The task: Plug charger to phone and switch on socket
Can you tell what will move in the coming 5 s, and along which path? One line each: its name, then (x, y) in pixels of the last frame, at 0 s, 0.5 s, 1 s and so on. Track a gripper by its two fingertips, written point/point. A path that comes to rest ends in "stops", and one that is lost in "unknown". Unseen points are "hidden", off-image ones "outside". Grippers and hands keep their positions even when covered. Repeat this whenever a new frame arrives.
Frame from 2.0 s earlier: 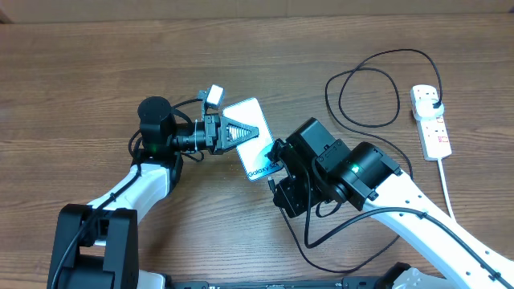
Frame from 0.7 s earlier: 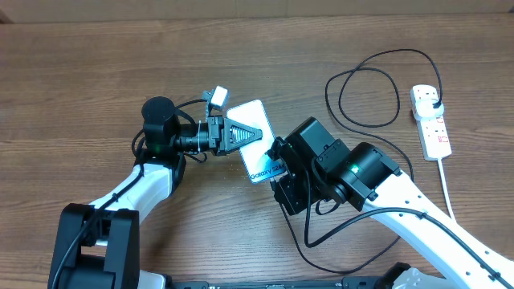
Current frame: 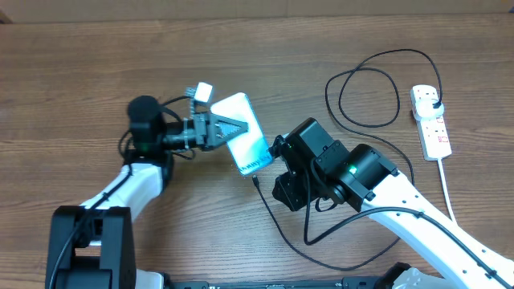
blue Galaxy smartphone: (243, 133) (202, 135) (193, 134) (185, 134) (183, 134) (184, 135) (199, 138) (215, 141) (230, 144) stops
black charger cable plug: (256, 181) (256, 181) (256, 182) (256, 182) (254, 181) (252, 180) (251, 182) (249, 185) stops
robot's left gripper: (243, 126)/(243, 126) (204, 128)/(204, 128) (194, 127)/(194, 127) (185, 127)/(185, 127) (186, 128)/(186, 127) (186, 128)/(186, 128) (213, 134)/(213, 134) (235, 136)/(235, 136) stops
robot's right gripper: (276, 194)/(286, 187) (260, 210)/(282, 195) (258, 214)/(277, 200) (258, 208)/(272, 197) (262, 207)/(265, 204) (260, 206)/(261, 206) (264, 221)/(264, 221) (259, 224)/(259, 224) (262, 215)/(262, 215) (262, 214)/(262, 214) (258, 210)/(258, 210)

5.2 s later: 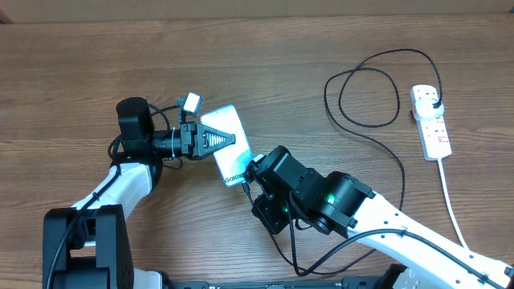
blue Galaxy smartphone: (229, 145) (229, 145) (229, 145) (228, 144) (226, 140) (232, 142) (251, 147) (256, 137) (255, 141) (256, 148) (256, 149)
black charger cable plug: (246, 187) (246, 187) (246, 187) (245, 186) (243, 183) (248, 184) (268, 185) (269, 173) (260, 178) (259, 184) (260, 185)
robot's left gripper: (234, 139)/(234, 139) (234, 139)/(234, 139) (234, 139)/(234, 139) (234, 138)/(234, 138) (232, 135)/(232, 135) (236, 134)/(236, 134) (247, 134)/(247, 134) (256, 133)/(256, 133) (260, 141)/(260, 141) (258, 144)/(262, 143) (254, 145)/(260, 144)
robot's right gripper: (255, 212)/(262, 206) (247, 213)/(262, 199) (247, 206)/(252, 202) (249, 200)/(249, 200) (243, 194)/(244, 194) (244, 196)/(248, 192) (252, 209)/(276, 188) (294, 211)/(331, 188) (296, 212)/(336, 189) (293, 210)/(333, 187) (287, 208)/(327, 185)

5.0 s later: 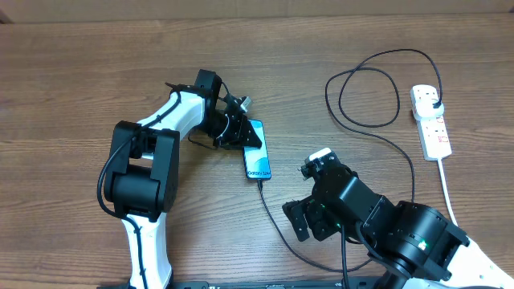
robot's left gripper: (254, 145)/(260, 144) (250, 146)/(262, 144) (250, 146)/(264, 143) (248, 144)/(271, 139) (246, 141)/(271, 137) (238, 139)/(265, 137) (211, 140)/(243, 138) (186, 157)/(232, 166) (146, 167)/(197, 167) (146, 167)/(197, 167) (119, 170)/(170, 160)
robot's right gripper: (287, 208)/(327, 185) (286, 206)/(326, 183) (286, 205)/(326, 183) (285, 204)/(325, 181) (281, 201)/(321, 179) (269, 196)/(309, 175) (271, 175)/(287, 168) (397, 131)/(400, 134) (463, 123)/(463, 124) (454, 116)/(456, 117) (452, 117)/(453, 118)

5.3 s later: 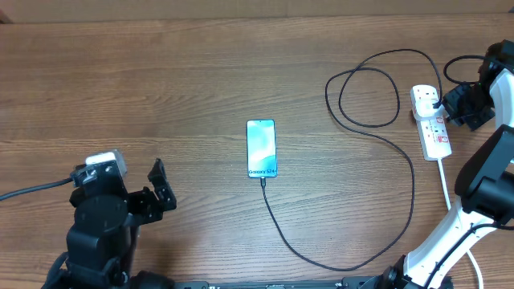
robot's left gripper: (107, 175)/(159, 163) (107, 175)/(159, 163) (107, 175)/(159, 163) (107, 175)/(159, 163) (107, 175)/(159, 163) (80, 192)/(133, 173) (54, 244)/(105, 217) (63, 263)/(112, 235) (60, 277)/(108, 248) (52, 235)/(95, 210) (98, 169)/(132, 154)
robot's right gripper: (450, 117)/(450, 118) (439, 120)/(439, 121) (441, 119)/(441, 119) (445, 113)/(445, 113) (439, 121)/(439, 121) (457, 104)/(457, 104) outside outside (481, 77)/(482, 76) (502, 183)/(504, 181) outside

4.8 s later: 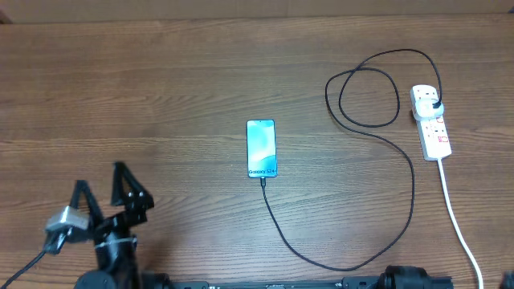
robot's left gripper: (83, 179)/(119, 161) (115, 173)/(148, 158) (120, 179)/(154, 163) stops
robot's right gripper: outside outside outside outside outside (428, 150)/(464, 152) (405, 150)/(436, 160) (395, 157)/(425, 170) stops

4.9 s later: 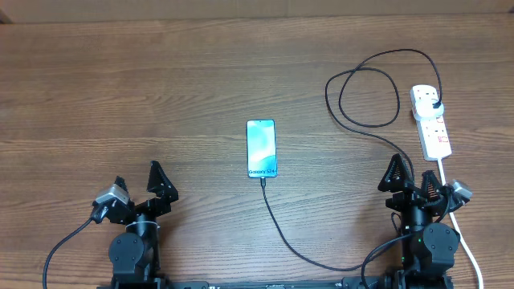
robot's left gripper: (121, 179)/(154, 163) (121, 179)/(154, 163) (121, 179)/(154, 163) (121, 179)/(154, 163) (121, 179)/(154, 163) (121, 179)/(154, 163) (120, 179)/(154, 163) (129, 173)/(170, 167) stops
robot's right gripper: (397, 156)/(427, 171) (397, 156)/(427, 171) (400, 154)/(430, 167) (391, 155)/(426, 164) (381, 158)/(423, 161) stops

